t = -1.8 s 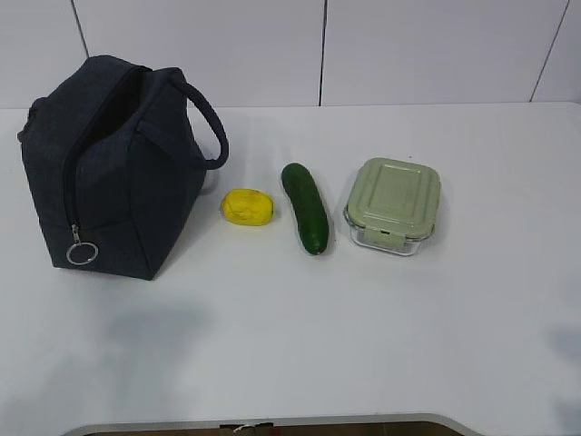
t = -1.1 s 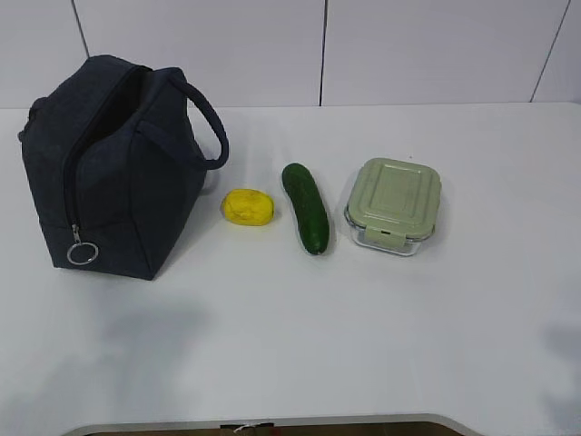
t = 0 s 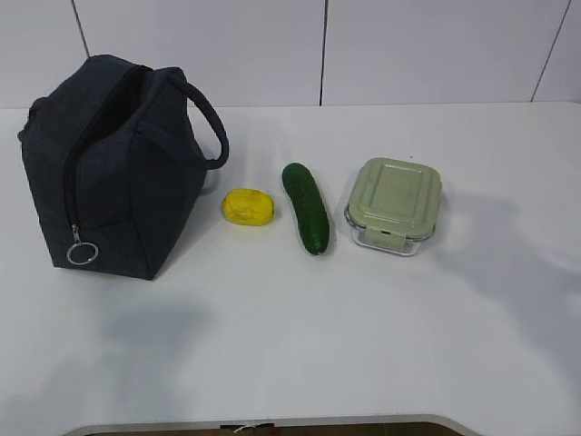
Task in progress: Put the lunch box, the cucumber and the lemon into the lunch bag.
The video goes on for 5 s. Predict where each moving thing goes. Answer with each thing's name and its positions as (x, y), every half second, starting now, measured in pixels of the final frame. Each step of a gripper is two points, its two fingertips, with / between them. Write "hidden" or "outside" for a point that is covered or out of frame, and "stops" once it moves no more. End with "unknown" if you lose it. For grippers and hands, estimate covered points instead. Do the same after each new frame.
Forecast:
glass lunch box with green lid: (393, 205) (393, 205) (393, 205) (393, 205) (393, 205) (393, 205) (393, 205) (393, 205) (392, 205) (385, 204) (378, 203)
robot's right gripper: outside (522, 189)/(560, 199) (455, 176)/(485, 191) (478, 162)/(497, 185) (478, 159)/(500, 183) (454, 174)/(478, 201) (440, 186)/(460, 213) (421, 183)/(442, 210) (408, 191)/(431, 217) (394, 196)/(415, 223) (393, 191)/(410, 217)

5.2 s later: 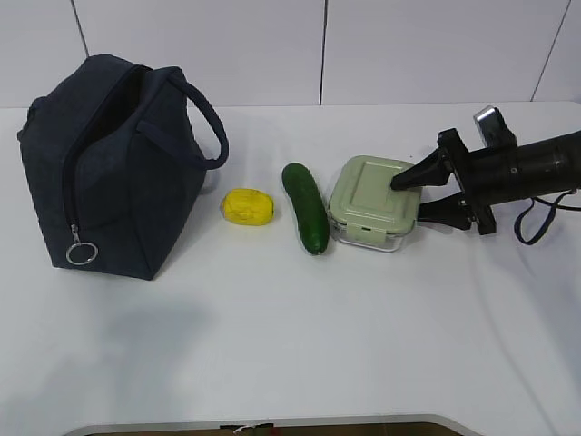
glass lunch box with green lid: (375, 203) (372, 203) (370, 203) (368, 203) (367, 206) (367, 187) (366, 162) (366, 137) (360, 119) (345, 107) (320, 113)
robot's right gripper: (391, 186)/(407, 213) (390, 189)/(406, 212) (388, 192)/(404, 215) (388, 193)/(401, 212) (388, 194)/(400, 213) (385, 198)/(396, 218) (389, 174)/(400, 194) (394, 124)/(405, 147) (384, 104)/(396, 129) (373, 89)/(384, 117) (347, 96)/(359, 123)

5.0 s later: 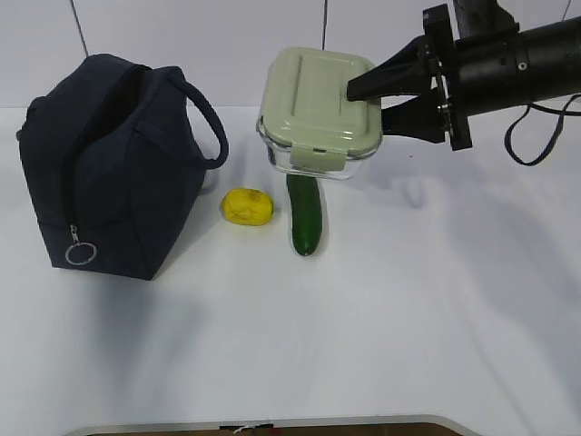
navy lunch bag: (116, 167) (117, 167) (125, 165) (143, 160) (153, 166) (154, 169) (129, 167) (154, 167) (171, 167) (175, 166) (176, 166)
glass lunch box with green lid: (320, 113) (313, 77) (308, 58) (285, 65) (246, 75) (217, 96) (223, 145) (208, 134) (202, 156) (206, 157) (198, 170)
green cucumber: (305, 209) (305, 209) (305, 209) (305, 209) (305, 209) (305, 209) (305, 209) (305, 209) (318, 205) stops
yellow lemon: (248, 207) (248, 207) (248, 207) (248, 207) (249, 207) (251, 207) (253, 209) (241, 213) (257, 215) (259, 214) (266, 215)
robot's left gripper: outside (2, 136)/(21, 131) (51, 151)/(67, 147) (88, 136)/(89, 135) (98, 141)/(98, 140) (122, 147)/(122, 147) (115, 132)/(115, 132) (139, 122)/(139, 122) (161, 120)/(161, 120) (163, 124)/(163, 124) (166, 126)/(166, 126)
robot's right gripper: (347, 96)/(359, 123) (339, 56)/(351, 85) (336, 38)/(348, 69) (320, 42)/(332, 73) (280, 44)/(294, 77) (247, 77)/(264, 104) (250, 138)/(266, 160) (229, 122)/(245, 146) (221, 148)/(237, 169) (225, 145)/(243, 167) (222, 136)/(242, 160)

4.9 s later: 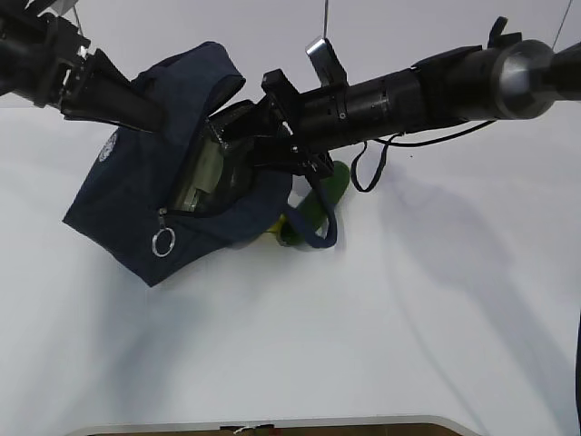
navy lunch bag: (177, 166) (174, 167) (173, 166) (173, 165) (156, 165) stops
glass lunch box with green lid: (199, 168) (194, 178) (194, 177) (195, 177) (176, 174) (171, 175) stops
robot's left gripper: (166, 125)/(166, 125) (166, 125)/(166, 124) (168, 122)/(168, 122) (168, 119)/(168, 119) (114, 140)/(114, 140) (103, 150)/(103, 150) (102, 151)/(103, 151) stops
robot's right gripper: (223, 138)/(242, 161) (220, 137)/(239, 162) (227, 139)/(249, 157) (284, 163)/(311, 168) (307, 150)/(338, 158) (314, 171)/(345, 181) (310, 174)/(340, 185) (309, 178)/(341, 187) (304, 183)/(335, 193) stops

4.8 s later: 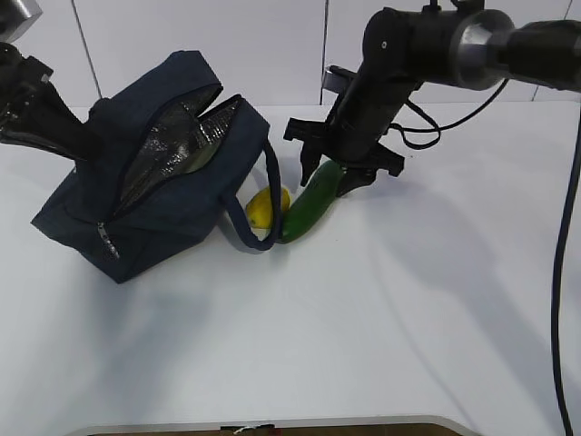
navy lunch bag: (153, 167) (153, 167) (153, 167) (153, 167) (152, 167) (152, 162) (151, 158) (151, 156) (151, 157) (137, 157) (116, 159)
green cucumber: (310, 203) (312, 200) (315, 196) (328, 176) (290, 132) (256, 136) (222, 140) (196, 149) (153, 173) hidden hidden
robot's left gripper: (99, 154)/(100, 154) (99, 155)/(99, 155) (98, 155)/(99, 155) (98, 155)/(98, 155) (98, 155)/(98, 155) (97, 143)/(98, 142) (108, 127)/(109, 127) (114, 126)/(114, 126) (113, 127)/(113, 127) (68, 133)/(68, 132) (50, 157)/(50, 157)
robot's right gripper: (303, 182)/(335, 192) (295, 192)/(327, 200) (299, 195)/(326, 200) (314, 182)/(339, 184) (274, 133)/(300, 139) (238, 99)/(264, 112) (202, 109)/(228, 126) (184, 132)/(215, 156) (174, 129)/(216, 157) (187, 96)/(232, 119) (233, 100)/(277, 109)

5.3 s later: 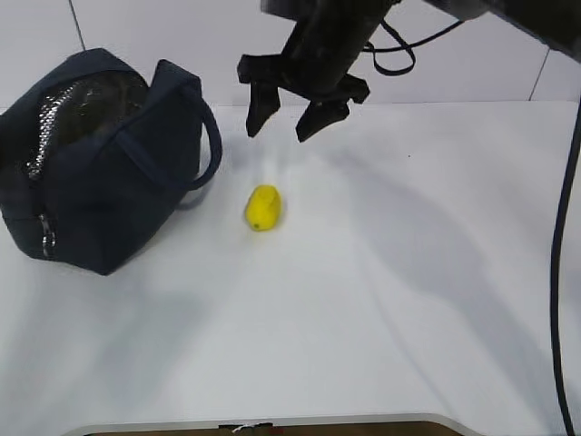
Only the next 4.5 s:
navy lunch bag: (102, 162) (85, 164) (84, 164) (84, 164) (84, 164) (85, 164) (85, 164) (85, 163) (90, 162) (96, 165)
yellow lemon: (264, 208) (264, 208) (264, 208) (264, 208) (264, 208) (252, 193) (210, 142) (169, 90) (114, 69) (69, 77)
robot's left gripper: (9, 166)/(9, 166) outside outside outside outside outside outside outside (10, 133)/(11, 133) (34, 125)/(35, 125)
robot's right gripper: (250, 127)/(293, 132) (264, 146)/(308, 151) (237, 187)/(280, 187) (237, 194)/(279, 192) (237, 199)/(279, 197) (246, 210)/(278, 207) (247, 188)/(273, 185) (177, 78)/(206, 86) (100, 67)/(129, 85) (49, 54)/(73, 79)

